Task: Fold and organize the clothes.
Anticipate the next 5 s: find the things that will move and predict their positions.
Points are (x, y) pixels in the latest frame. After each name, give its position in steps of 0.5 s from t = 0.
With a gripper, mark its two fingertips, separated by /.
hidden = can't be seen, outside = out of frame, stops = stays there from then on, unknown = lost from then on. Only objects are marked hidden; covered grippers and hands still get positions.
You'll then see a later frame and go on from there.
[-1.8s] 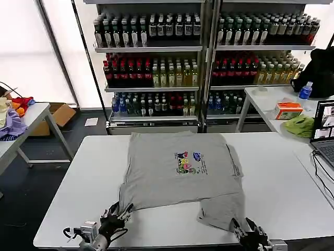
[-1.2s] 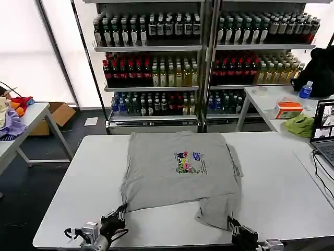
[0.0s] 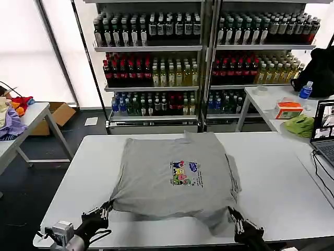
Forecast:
gray printed polo shirt: (178, 178) (176, 165) (176, 164) (176, 164) (176, 164) (176, 164) (175, 169) (173, 183) (174, 189) (174, 193) (174, 193)
robot's left gripper: (114, 198)/(114, 198) (114, 177)/(114, 177) (109, 168)/(125, 167) (105, 177)/(121, 177) (120, 189)/(120, 189) (121, 191)/(121, 191) (117, 196)/(117, 196) (107, 210)/(107, 210) (98, 220)/(117, 225) (85, 198)/(104, 203) (97, 173)/(113, 178)
robot's right gripper: (228, 197)/(228, 197) (226, 170)/(226, 170) (212, 161)/(229, 159) (216, 178)/(233, 176) (228, 189)/(228, 189) (228, 190)/(228, 190) (228, 195)/(228, 195) (235, 208)/(235, 208) (229, 219)/(248, 214) (230, 181)/(248, 176) (215, 150)/(229, 145)

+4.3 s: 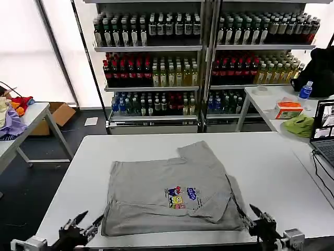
gray printed polo shirt: (174, 193) (174, 193) (174, 193) (174, 193) (174, 193) (174, 193) (174, 194) (174, 194) (174, 198) (176, 203) (176, 207)
robot's left gripper: (86, 210)/(107, 215) (91, 182)/(108, 187) (103, 167)/(118, 171) (108, 160)/(121, 163) (116, 164)/(121, 166) (126, 173)/(126, 173) (127, 170)/(127, 170) (120, 166)/(120, 166) (117, 174)/(117, 174) (106, 192)/(123, 197) (93, 190)/(113, 191)
robot's right gripper: (232, 200)/(251, 195) (221, 158)/(237, 153) (205, 147)/(218, 143) (195, 150)/(207, 146) (199, 152)/(199, 152) (198, 155)/(198, 155) (197, 153)/(197, 153) (204, 144)/(204, 144) (218, 167)/(218, 167) (224, 188)/(241, 186) (250, 175)/(269, 172)

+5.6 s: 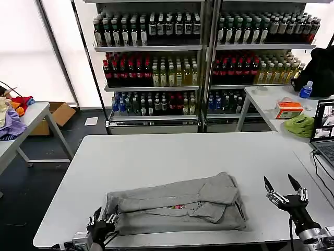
gray printed polo shirt: (176, 207) (170, 205) (151, 203) (129, 200) (138, 201) (142, 202) (142, 202) (142, 202) (142, 202) (135, 202) (130, 199)
robot's left gripper: (109, 205)/(112, 205) (117, 207)/(117, 207) (90, 196)/(90, 196) (62, 173)/(62, 173) (138, 177)/(138, 177) (151, 184)/(167, 188) (124, 172)/(142, 174) (117, 190)/(118, 190) (116, 194)/(117, 194) (112, 188)/(112, 188) (56, 178)/(56, 178)
robot's right gripper: (264, 176)/(285, 175) (265, 176)/(286, 175) (263, 175)/(284, 174) (258, 176)/(278, 174) (255, 178)/(276, 176) (248, 180)/(268, 177) (240, 182)/(259, 178) (225, 186)/(244, 182) (222, 186)/(241, 182) (222, 186)/(241, 181) (222, 183)/(241, 179)

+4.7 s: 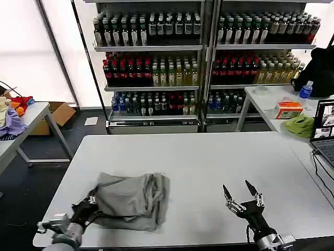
gray printed polo shirt: (130, 201) (130, 198) (129, 195) (129, 192) (130, 193) (129, 194) (142, 194) (172, 191) (185, 190) stops
robot's left gripper: (99, 186)/(99, 186) (39, 166)/(39, 165) (114, 168)/(114, 168) (155, 173)/(171, 171) (143, 159)/(157, 155) (117, 151)/(132, 145) (105, 149)/(119, 143) (101, 151)/(115, 145) (104, 151)/(118, 145) (110, 160)/(125, 155) (114, 163)/(129, 160)
robot's right gripper: (223, 185)/(242, 180) (222, 183)/(241, 179) (222, 184)/(241, 180) (208, 189)/(227, 185) (169, 188)/(173, 187) (149, 193)/(149, 193) (157, 190)/(157, 190) (192, 188)/(207, 184) (217, 176)/(234, 172) (199, 185)/(216, 181) (199, 173)/(216, 170)

